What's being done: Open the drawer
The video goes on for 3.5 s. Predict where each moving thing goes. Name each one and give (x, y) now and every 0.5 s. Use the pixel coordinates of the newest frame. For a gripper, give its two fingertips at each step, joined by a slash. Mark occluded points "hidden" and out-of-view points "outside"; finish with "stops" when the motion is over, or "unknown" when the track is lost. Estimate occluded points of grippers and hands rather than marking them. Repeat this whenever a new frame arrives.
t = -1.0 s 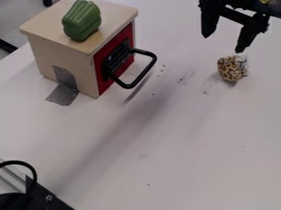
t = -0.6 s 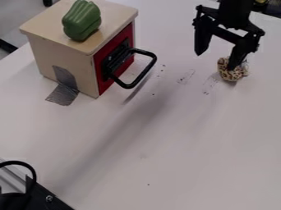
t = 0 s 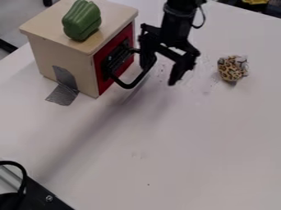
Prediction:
wooden drawer with red front and black handle: (93, 50) (93, 50) (93, 50) (99, 52) (108, 56) (125, 62) (154, 69) (186, 71)
black robot gripper: (144, 70)/(170, 85) (129, 71)/(153, 86) (133, 84)/(152, 94) (140, 88)/(148, 91) (150, 93)/(157, 97) (166, 102)/(173, 105) (192, 114)/(199, 118) (214, 121)/(221, 125)

